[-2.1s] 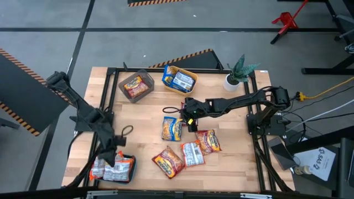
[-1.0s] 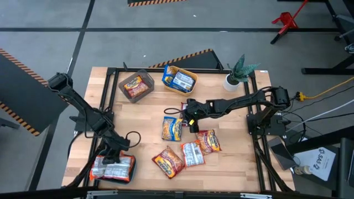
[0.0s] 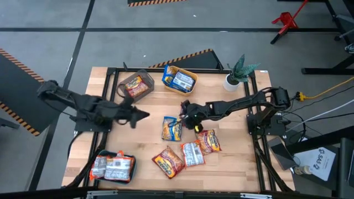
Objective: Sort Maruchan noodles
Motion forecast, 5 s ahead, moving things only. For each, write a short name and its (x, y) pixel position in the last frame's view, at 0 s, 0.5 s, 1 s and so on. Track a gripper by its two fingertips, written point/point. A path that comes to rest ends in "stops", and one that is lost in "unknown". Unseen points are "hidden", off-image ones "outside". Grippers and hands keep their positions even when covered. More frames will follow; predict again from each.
robot's left gripper: (150, 115)/(150, 115) (163, 118)/(164, 119) (166, 122)/(167, 123) (160, 127)/(162, 129) (160, 123)/(163, 126) (157, 125)/(160, 125) (156, 126)/(160, 126) (157, 126)/(160, 126) (159, 126)/(163, 127) stops
robot's right gripper: (183, 122)/(180, 116) (189, 129)/(186, 122) (184, 131)/(186, 126) (176, 132)/(180, 129) (174, 128)/(179, 126) (174, 126)/(179, 124) (174, 126)/(179, 124) (174, 126)/(179, 124) (174, 127)/(179, 124) (173, 126)/(178, 124) (170, 129)/(174, 127)

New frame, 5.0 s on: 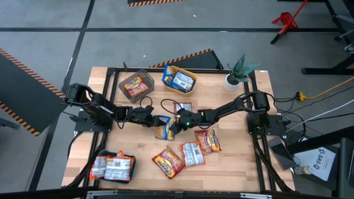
blue noodle packet: (165, 128) (165, 128) (167, 126) (171, 108) (177, 92) (182, 83) (184, 79) stops
robot's left gripper: (160, 125)/(165, 125) (161, 125)/(164, 125) (163, 123)/(164, 123) (165, 103)/(166, 103) (170, 80)/(170, 79) (178, 79)/(179, 79) (178, 78)/(178, 78) (179, 79)/(178, 77) (182, 83)/(182, 79) (183, 90)/(183, 87) (194, 85)/(194, 85)
robot's right gripper: (170, 129)/(174, 127) (170, 131)/(174, 128) (181, 127)/(185, 123) (192, 111)/(197, 107) (199, 101)/(205, 97) (201, 102)/(207, 99) stops

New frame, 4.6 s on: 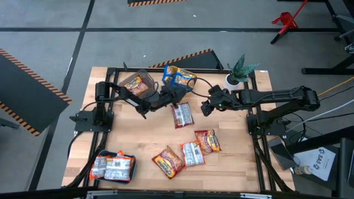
robot's left gripper: (187, 91)/(186, 88) (195, 83)/(195, 83) (187, 85)/(187, 85) (187, 81)/(187, 81) (183, 79)/(183, 79) (189, 75)/(189, 75) (192, 80)/(192, 80) (176, 96)/(176, 96) (166, 110)/(169, 112) (172, 115)/(175, 115) (175, 117)/(178, 116)
robot's right gripper: (202, 103)/(208, 99) (202, 103)/(208, 99) (203, 103)/(209, 99) (204, 103)/(209, 99) (204, 103)/(209, 99) (204, 102)/(209, 98) (203, 105)/(208, 101) (196, 111)/(202, 109) (190, 115)/(198, 112) (188, 114)/(196, 112) (185, 115)/(192, 112)

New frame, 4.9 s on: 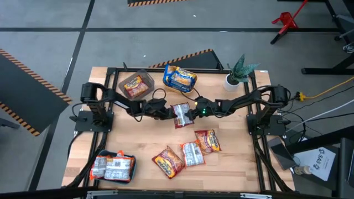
dark red noodle packet: (182, 115) (182, 116) (182, 116) (182, 117) (180, 119) stops
robot's left gripper: (174, 117)/(178, 116) (178, 116)/(181, 116) (176, 124)/(179, 123) (176, 123)/(178, 122) (169, 115)/(172, 114) (166, 126)/(170, 125) (166, 124)/(170, 122) (165, 126)/(170, 125) (170, 118)/(175, 116) (167, 120)/(172, 118) (167, 119)/(172, 117)
robot's right gripper: (185, 115)/(192, 112) (183, 116)/(190, 113) (185, 116)/(187, 115) (185, 117)/(186, 116) (182, 114)/(184, 113) (184, 118)/(186, 117) (182, 118)/(188, 115) (183, 119)/(188, 116) (183, 120)/(188, 117) (183, 119)/(188, 116) (180, 119)/(184, 116)

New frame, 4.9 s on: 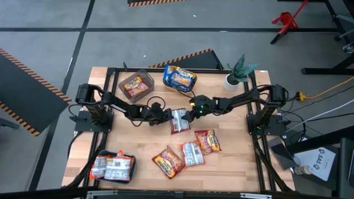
robot's left gripper: (167, 119)/(172, 117) (168, 117)/(173, 115) (170, 117)/(173, 115) (172, 117)/(173, 116) (173, 109)/(174, 108) (168, 113)/(169, 113) (167, 120)/(171, 120) (169, 122)/(174, 121) (168, 120)/(173, 118) (170, 118)/(175, 116) (170, 116)/(175, 114)
robot's right gripper: (181, 118)/(186, 115) (174, 120)/(178, 117) (175, 121)/(179, 118) (178, 124)/(181, 121) (184, 115)/(187, 111) (186, 114)/(190, 109) (182, 117)/(187, 112) (181, 117)/(187, 112) (181, 117)/(187, 112) (181, 117)/(187, 113) (180, 120)/(185, 115)

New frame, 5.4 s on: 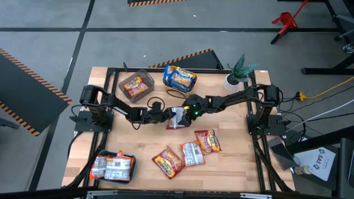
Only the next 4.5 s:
dark red noodle packet: (176, 118) (175, 117) (177, 117) (178, 112) (174, 104) (161, 98) (148, 92) (137, 86) stops
robot's left gripper: (171, 115)/(176, 113) (173, 115)/(177, 114) (176, 116)/(177, 115) (178, 108)/(178, 108) (175, 100)/(175, 100) (166, 93)/(166, 93) (147, 85)/(147, 85) (136, 77)/(136, 77) (135, 81)/(135, 81) (136, 83)/(136, 83)
robot's right gripper: (178, 124)/(182, 119) (176, 123)/(179, 119) (178, 125)/(181, 121) (178, 122)/(181, 117) (179, 115)/(181, 110) (180, 112)/(183, 107) (180, 111)/(183, 106) stops

